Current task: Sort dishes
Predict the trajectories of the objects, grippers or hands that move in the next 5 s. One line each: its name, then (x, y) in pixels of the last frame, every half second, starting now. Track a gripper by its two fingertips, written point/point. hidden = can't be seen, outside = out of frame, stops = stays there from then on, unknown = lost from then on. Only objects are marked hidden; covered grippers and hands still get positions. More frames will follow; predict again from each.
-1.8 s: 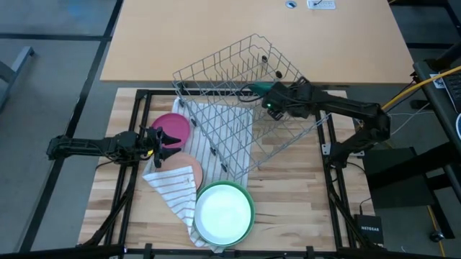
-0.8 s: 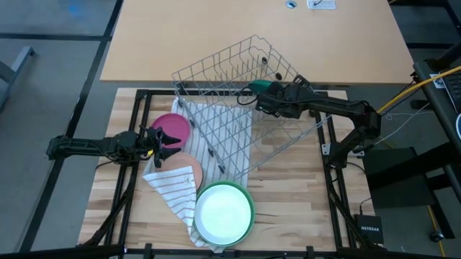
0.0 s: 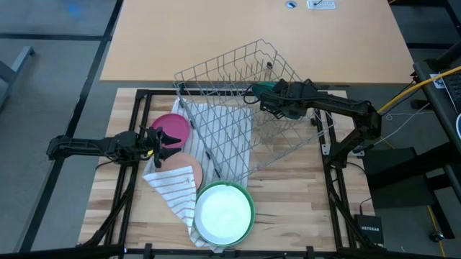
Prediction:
dark green plate: (276, 101) (273, 99) (271, 97) (271, 97) (275, 102) (282, 103) (292, 101) (264, 102) (230, 113) (218, 125) (218, 126)
wire dish rack: (252, 108) (249, 109) (244, 109) stops
robot's left gripper: (182, 141)/(182, 149) (182, 141)/(182, 149) (182, 141)/(182, 150) (182, 141)/(182, 149) (182, 141)/(182, 149) (182, 141)/(182, 150) (171, 123)/(169, 131) (171, 125)/(170, 135) (170, 134)/(170, 148) (200, 149)/(196, 160) (206, 145)/(202, 154)
robot's right gripper: (292, 98)/(294, 97) (292, 98)/(293, 97) (289, 94)/(290, 94) (290, 95)/(291, 94) (299, 94)/(300, 93) (311, 106)/(312, 105) (320, 105)/(321, 105) (293, 107)/(294, 107) (254, 120)/(255, 120) (245, 129)/(245, 130) (245, 131)/(246, 132)

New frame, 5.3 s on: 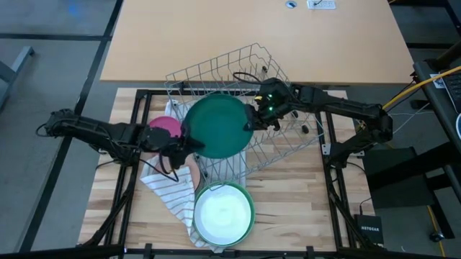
dark green plate: (219, 126) (219, 125) (218, 124) (212, 118) (213, 94) (230, 81) (241, 70) (241, 66) (240, 67) (237, 69) (236, 70)
robot's left gripper: (205, 144)/(204, 146) (205, 145)/(205, 146) (204, 143)/(204, 144) (204, 140)/(204, 141) (207, 109)/(208, 110) (223, 83)/(223, 83) (237, 61)/(237, 60) (236, 58)/(236, 58) (234, 59)/(235, 59) (232, 61)/(233, 61) (230, 62)/(230, 61)
robot's right gripper: (244, 131)/(246, 131) (243, 127)/(247, 127) (246, 119)/(250, 119) (249, 107)/(253, 107) (276, 69)/(281, 67) (285, 67)/(290, 64) stops

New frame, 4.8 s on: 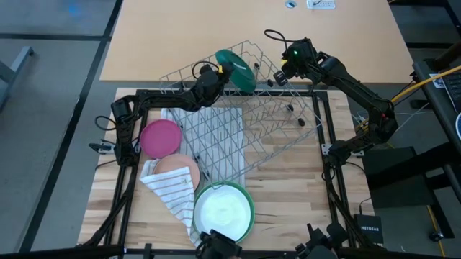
robot's left gripper: (231, 62)/(231, 62) (228, 62)/(230, 60) (231, 64)/(235, 62) (234, 61)/(239, 59) (241, 66)/(245, 65) (240, 75)/(245, 76) (247, 96)/(249, 98) (254, 112)/(253, 117) (242, 143)/(241, 154) (223, 186)/(218, 198) (213, 198)/(209, 210)
robot's right gripper: (285, 67)/(290, 63) (285, 67)/(290, 63) (285, 67)/(290, 63) (284, 68)/(289, 64) (282, 69)/(287, 66) (283, 71)/(287, 67) (284, 74)/(289, 70) (286, 78)/(290, 74) (286, 100)/(289, 96) (288, 103)/(292, 100) (274, 131)/(277, 128)

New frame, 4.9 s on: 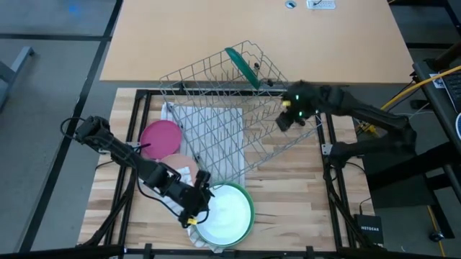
light green plate: (224, 214) (224, 214) (224, 214) (224, 214) (224, 214) (224, 214) (223, 214) (222, 215) (221, 215) (218, 217) (215, 218)
robot's left gripper: (215, 197)/(210, 209) (209, 201)/(203, 212) (210, 207)/(204, 218) (212, 211)/(206, 221) (212, 212)/(207, 221) (212, 211)/(207, 221) (212, 211)/(207, 221) (212, 212)/(206, 221) (212, 211)/(207, 221) (212, 212)/(207, 221) (216, 213)/(211, 224)
robot's right gripper: (276, 121)/(280, 119) (265, 165)/(269, 161) (251, 199)/(255, 196) (246, 210)/(250, 207) (246, 210)/(251, 207) (248, 212)/(252, 210) (249, 215)/(253, 212) (245, 215)/(249, 213) (241, 218)/(245, 215) stops

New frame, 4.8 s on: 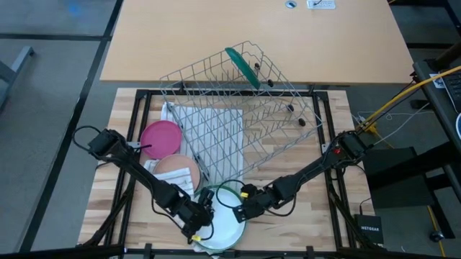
white plate: (217, 219) (216, 219) (216, 219) (217, 219) (216, 222) (213, 234) (210, 230) (203, 230) (200, 229) (203, 230) (200, 232)
robot's left gripper: (215, 212)/(210, 222) (214, 214)/(208, 225) (209, 215)/(204, 226) (209, 215)/(203, 227) (205, 221)/(199, 232) (199, 229)/(192, 240) (191, 236)/(183, 247) (185, 240)/(177, 249) (188, 233)/(181, 241) (188, 232)/(186, 234) (184, 235)/(182, 237)
robot's right gripper: (242, 219)/(243, 218) (241, 220)/(242, 219) (241, 220)/(242, 219) (242, 223)/(243, 223) (242, 225)/(243, 225) (238, 230)/(238, 230) (235, 229)/(236, 229) (230, 232)/(231, 232) (227, 234)/(228, 234) (228, 234)/(229, 234) (228, 234)/(233, 234)

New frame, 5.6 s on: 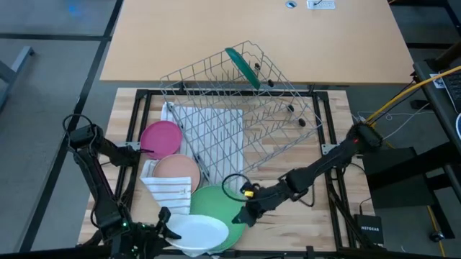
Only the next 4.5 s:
white plate: (196, 232) (191, 181) (186, 130) (182, 90) stops
robot's left gripper: (181, 240)/(180, 242) (193, 200)/(194, 203) (191, 112)/(193, 113) (185, 97)/(186, 97) (183, 95)/(184, 94) (184, 95)/(186, 93) (186, 95)/(189, 93) (189, 100)/(195, 98) (191, 101)/(197, 100) (182, 104)/(188, 103)
robot's right gripper: (232, 222)/(235, 219) (251, 183)/(253, 176) (272, 148)/(276, 141) (278, 145)/(283, 138) (281, 143)/(285, 137) (282, 145)/(286, 138) stops

